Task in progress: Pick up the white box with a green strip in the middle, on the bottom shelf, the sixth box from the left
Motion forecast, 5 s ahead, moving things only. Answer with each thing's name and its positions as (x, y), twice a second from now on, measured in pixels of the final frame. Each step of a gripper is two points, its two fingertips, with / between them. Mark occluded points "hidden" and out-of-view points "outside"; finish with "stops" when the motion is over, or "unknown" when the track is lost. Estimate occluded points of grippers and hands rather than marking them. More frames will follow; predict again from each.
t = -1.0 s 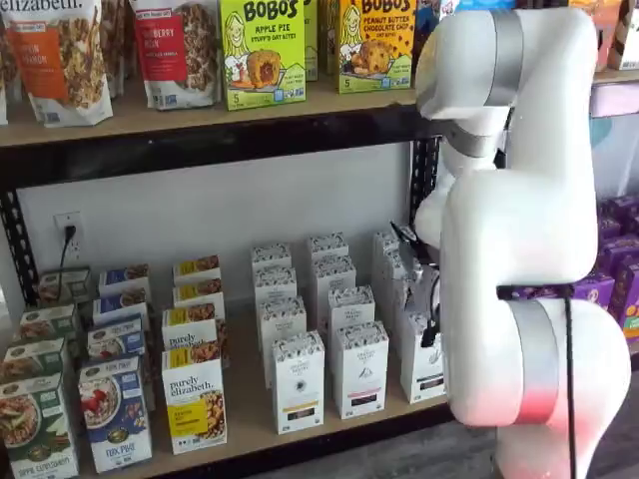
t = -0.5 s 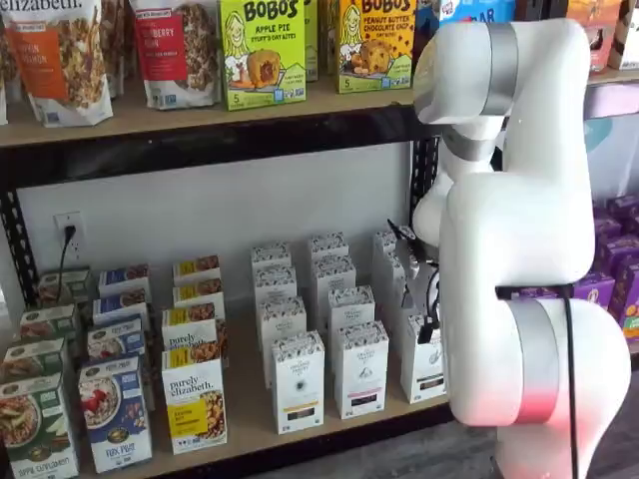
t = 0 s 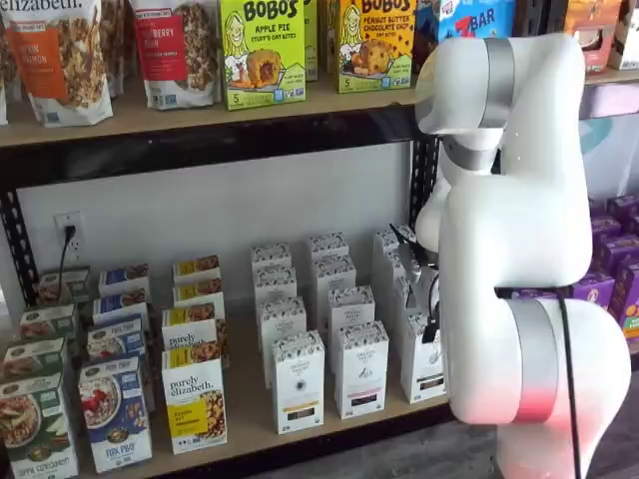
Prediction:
gripper: (426, 339)/(411, 308) (427, 337)/(412, 308) (429, 338)/(414, 310) (430, 342)/(415, 315) (430, 343)/(415, 316) (430, 346)/(415, 319) (429, 342)/(416, 318) (429, 343)/(416, 320) (429, 341)/(418, 323) (431, 350)/(420, 331) (435, 349)/(424, 328)

